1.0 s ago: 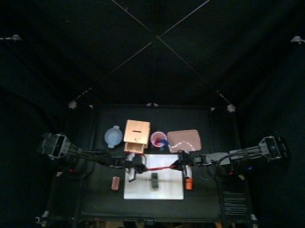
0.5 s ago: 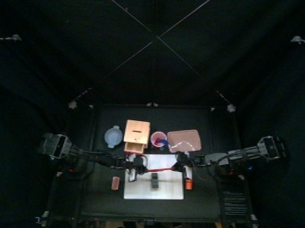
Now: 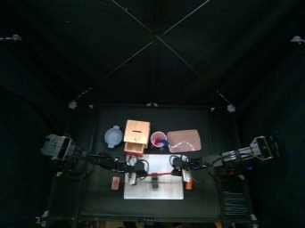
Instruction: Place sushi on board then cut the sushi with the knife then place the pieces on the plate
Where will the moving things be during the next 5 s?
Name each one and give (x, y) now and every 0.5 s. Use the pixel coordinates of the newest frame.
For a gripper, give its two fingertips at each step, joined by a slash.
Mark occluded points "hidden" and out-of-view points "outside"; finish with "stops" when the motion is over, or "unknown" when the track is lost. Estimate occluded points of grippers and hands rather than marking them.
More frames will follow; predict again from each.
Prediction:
dark green sushi piece: (154, 175) (154, 175) (154, 175) (154, 173) (154, 168) stops
dark green sushi piece: (155, 179) (155, 179) (155, 179) (155, 179) (155, 179) (155, 179) (155, 179) (155, 179) (155, 178) (155, 175) (154, 172)
right gripper: (170, 173)/(170, 175) (169, 173)/(169, 175) (169, 173)/(169, 175) (169, 174)/(169, 176) (169, 169)/(169, 171) (168, 167)/(168, 169) (168, 175)/(168, 177) (168, 177)/(168, 179) (167, 178)/(167, 180) (167, 176)/(167, 178) (168, 174)/(168, 176)

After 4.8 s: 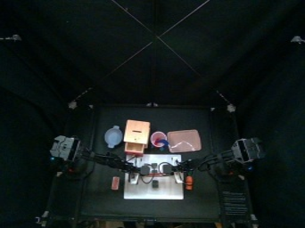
red plastic knife: (158, 175) (159, 177) (159, 179) (159, 182) (159, 183) (159, 181) (160, 179) (164, 178) (168, 176) (172, 173) (175, 171)
left gripper: (150, 174)/(150, 176) (149, 176)/(149, 178) (149, 178)/(149, 180) (150, 181)/(150, 183) (150, 182)/(150, 184) (150, 180)/(150, 182) (151, 177)/(151, 181) (153, 174)/(152, 182) (153, 173)/(152, 182) stops
right gripper: (167, 174)/(167, 176) (168, 175)/(168, 177) (168, 177)/(168, 179) (168, 180)/(168, 182) (167, 181)/(167, 183) (168, 179)/(168, 181) (169, 178)/(169, 180) (173, 178)/(172, 180) (178, 177)/(177, 179) (183, 177)/(182, 179) (186, 176)/(185, 179)

